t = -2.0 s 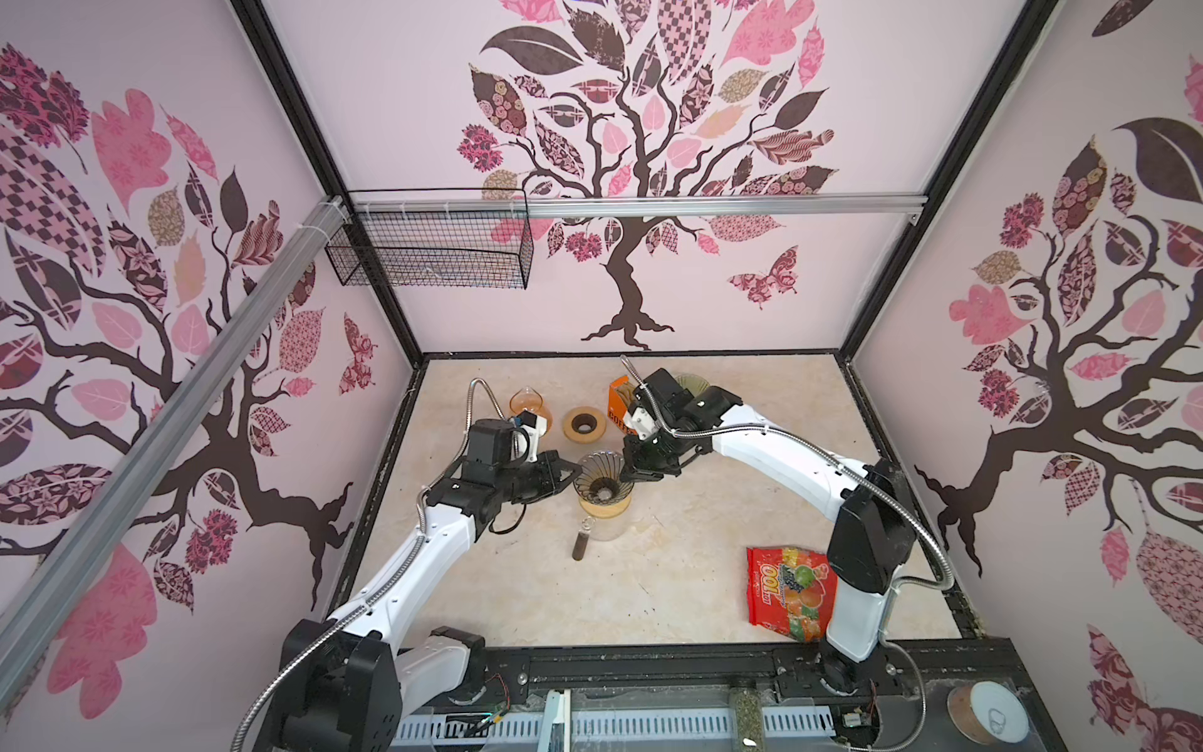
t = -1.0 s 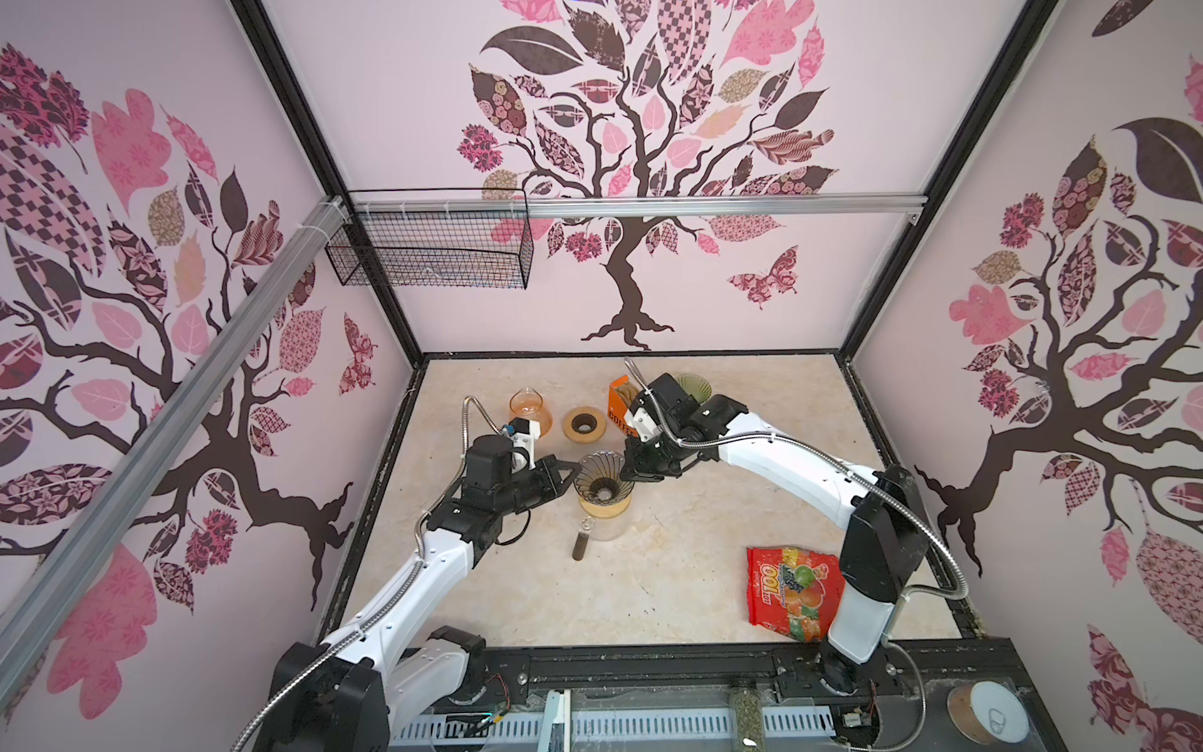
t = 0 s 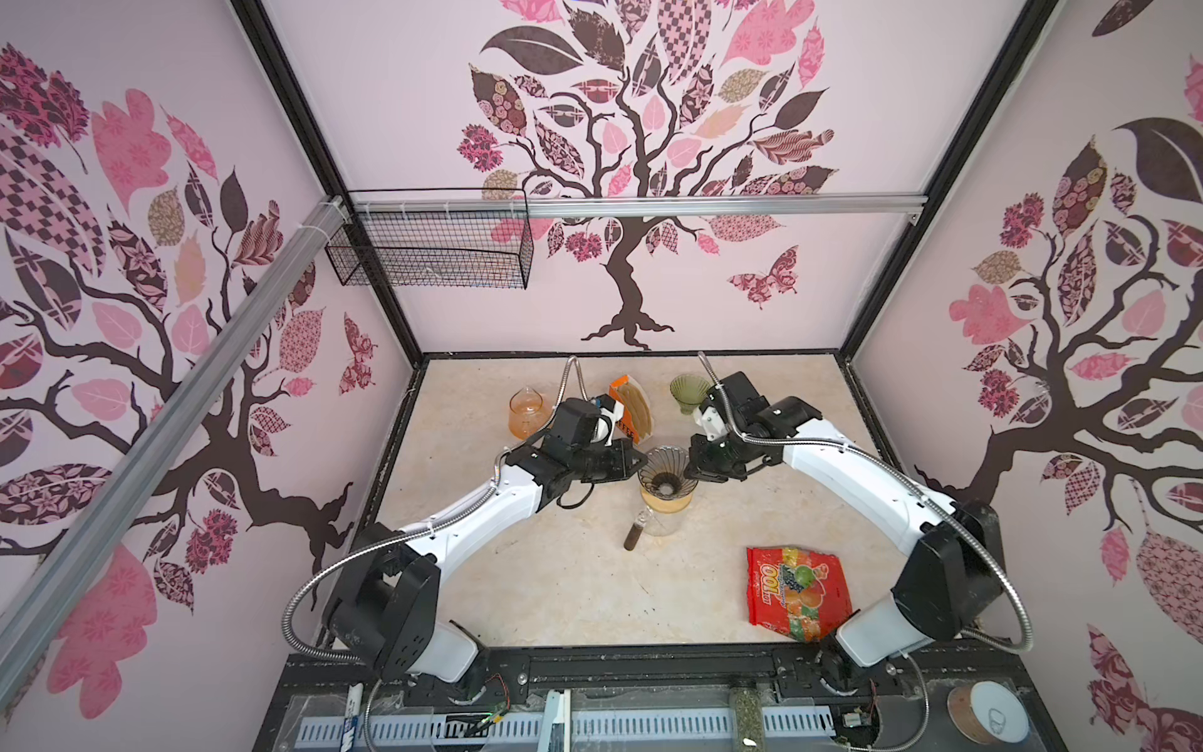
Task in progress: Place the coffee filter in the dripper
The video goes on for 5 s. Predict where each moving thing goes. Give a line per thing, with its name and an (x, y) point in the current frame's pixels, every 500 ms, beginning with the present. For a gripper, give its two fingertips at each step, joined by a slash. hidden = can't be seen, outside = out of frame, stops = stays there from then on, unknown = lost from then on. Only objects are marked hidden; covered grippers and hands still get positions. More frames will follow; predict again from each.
left gripper: (645, 464)/(647, 457) (649, 468)/(650, 461) (645, 470)/(647, 462) (644, 473)/(646, 466) (642, 477)/(644, 470) (639, 483)/(641, 476) (641, 479)/(643, 472) (639, 479)/(641, 472) (623, 471)/(626, 462) (619, 464)/(623, 454) (608, 456)/(611, 439)
right gripper: (688, 474)/(686, 466) (692, 479)/(690, 472) (688, 481)/(686, 474) (685, 485)/(683, 477) (682, 487)/(680, 480) (679, 489)/(677, 481) (682, 487)/(680, 479) (679, 479)/(677, 469) (679, 474)/(677, 463) (680, 466)/(678, 455) (685, 447)/(677, 431)

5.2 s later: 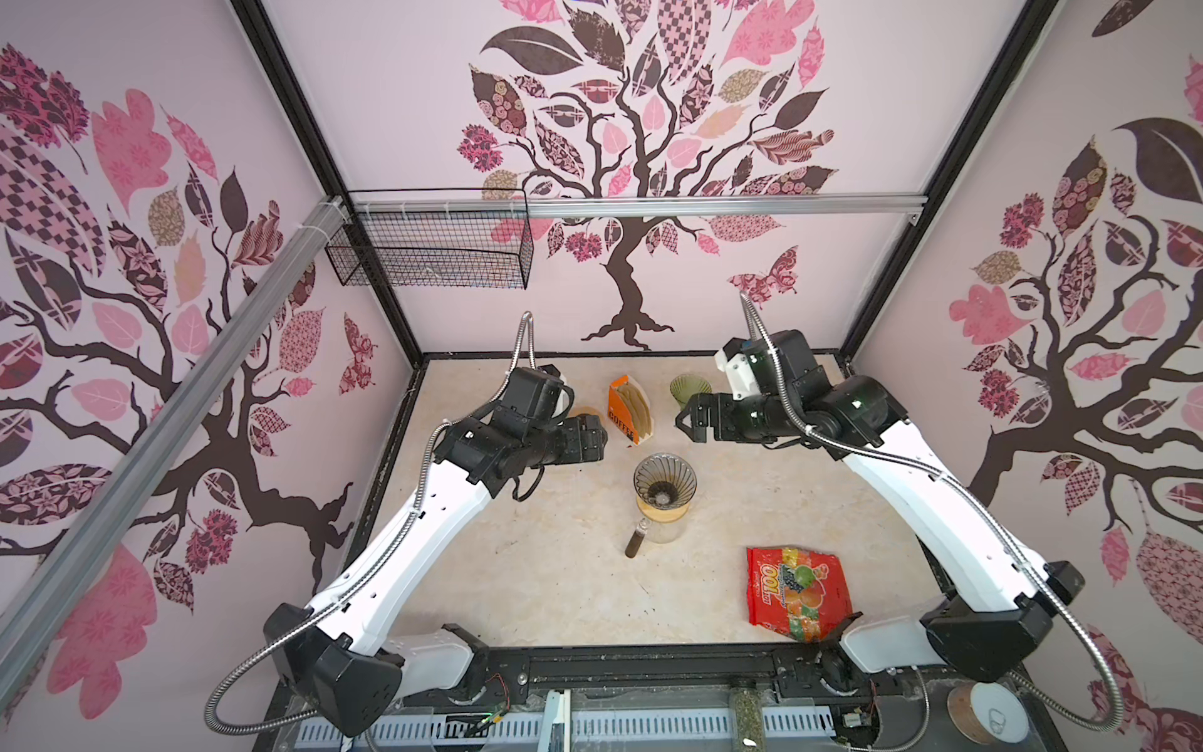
left gripper: (603, 453)/(605, 432) (601, 444)/(603, 421) (628, 425)/(632, 408) (630, 423)/(645, 414) (630, 423)/(647, 415) (622, 419)/(637, 414) (620, 419)/(633, 414) (616, 416)/(629, 411) (617, 400)/(630, 392) (623, 395)/(637, 387) (626, 397)/(641, 389)
right gripper: (688, 438)/(677, 419) (710, 432)/(692, 404) (744, 462)/(724, 423) (756, 485)/(733, 442) (752, 483)/(729, 442) (746, 483)/(726, 444) stops

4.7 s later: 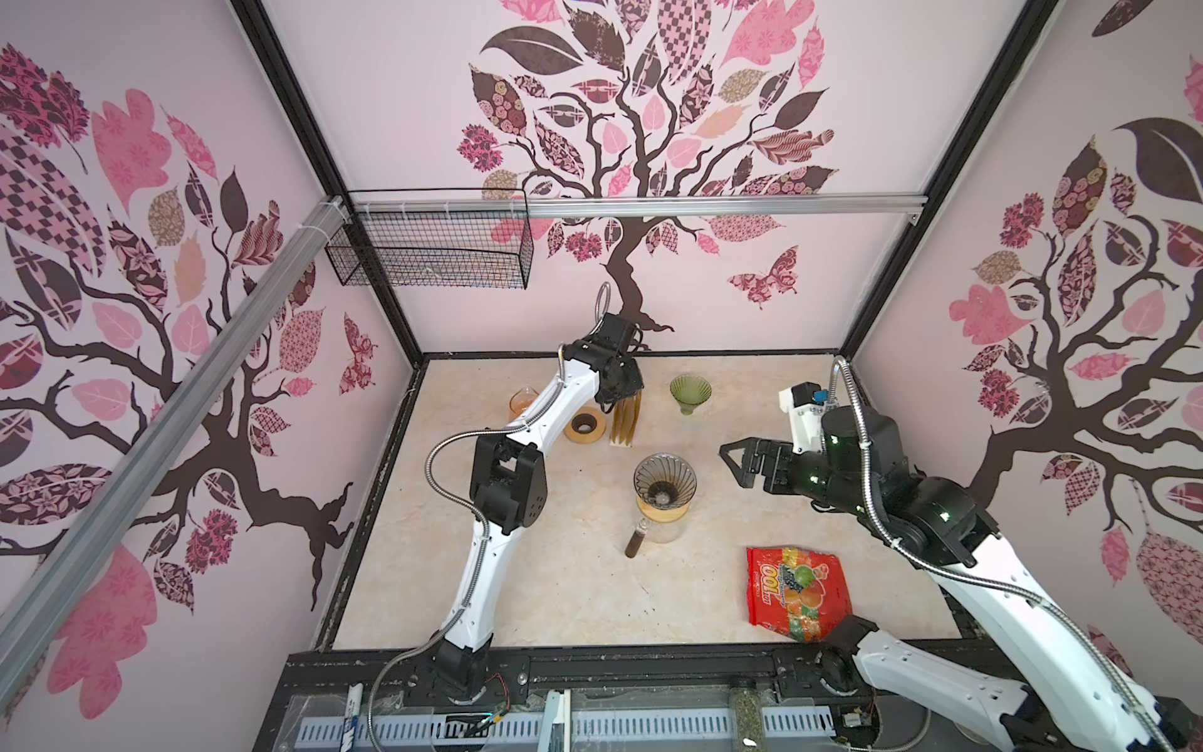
left gripper: (626, 397)/(641, 389) (625, 399)/(640, 391) (625, 402)/(638, 396) (627, 402)/(636, 397) (628, 398)/(633, 394) (628, 393)/(633, 389) (629, 398)/(635, 394) (628, 394)/(633, 390) (625, 388)/(631, 385) (620, 385)/(625, 380) (613, 398)/(617, 392)

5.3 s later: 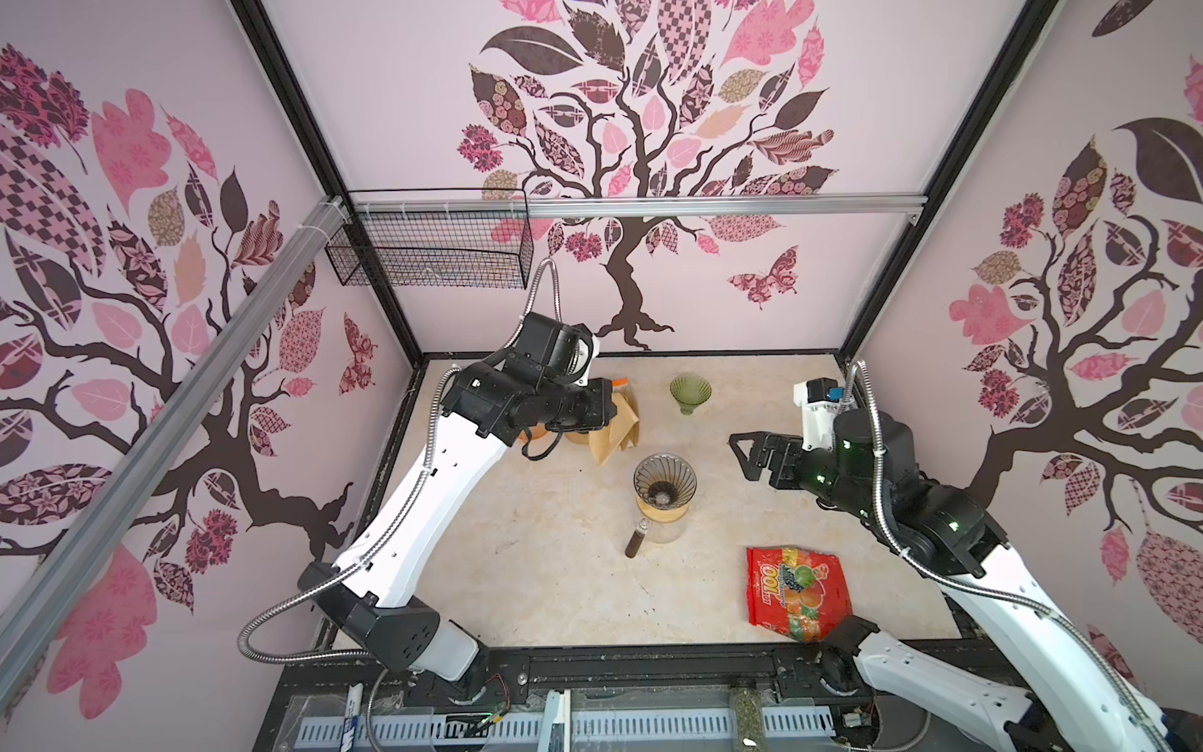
brown paper coffee filter: (609, 429) (625, 461) (649, 475) (647, 479) (654, 481) (658, 484) stops
left gripper: (611, 414)/(615, 408) (632, 445)/(636, 440) (667, 458)/(672, 452) (676, 464)/(682, 458) (685, 471)/(691, 466) (690, 476)/(697, 469) (694, 480)/(702, 473) (694, 480)/(704, 471) (690, 478)/(705, 466) (673, 470)/(690, 448) (621, 460)/(624, 428)
right gripper: (748, 478)/(729, 438) (741, 475)/(722, 435) (748, 481)/(727, 440) (748, 490)/(729, 449) (748, 492)/(728, 451) (743, 492)/(723, 452) (738, 491)/(718, 453) (738, 488)/(718, 450) (741, 483)/(721, 444) (749, 465)/(734, 426) (734, 447)/(722, 410)

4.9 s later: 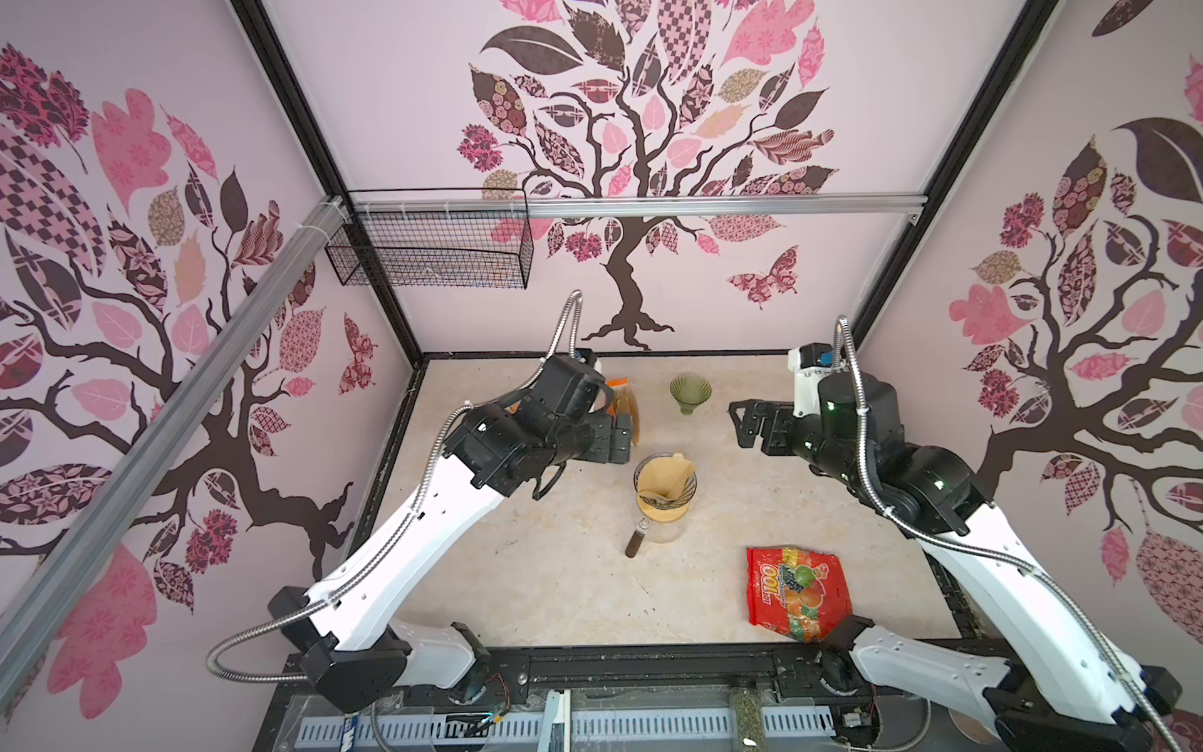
left gripper: (624, 461)/(628, 429) (612, 463)/(615, 432) (647, 488)/(653, 460) (648, 485)/(654, 457) (645, 487)/(653, 458) (646, 487)/(652, 460) (647, 487)/(653, 461) (645, 480)/(653, 452) (650, 486)/(659, 456) (654, 496)/(664, 467) (655, 502)/(665, 473)
right gripper: (741, 446)/(729, 406) (697, 458)/(683, 435) (689, 479)/(677, 462) (686, 487)/(677, 469) (688, 490)/(680, 471) (688, 496)/(680, 477) (687, 498)/(680, 478) (686, 494)/(679, 473) (685, 485)/(677, 465) (681, 478)/(674, 459) (679, 476)/(672, 457)

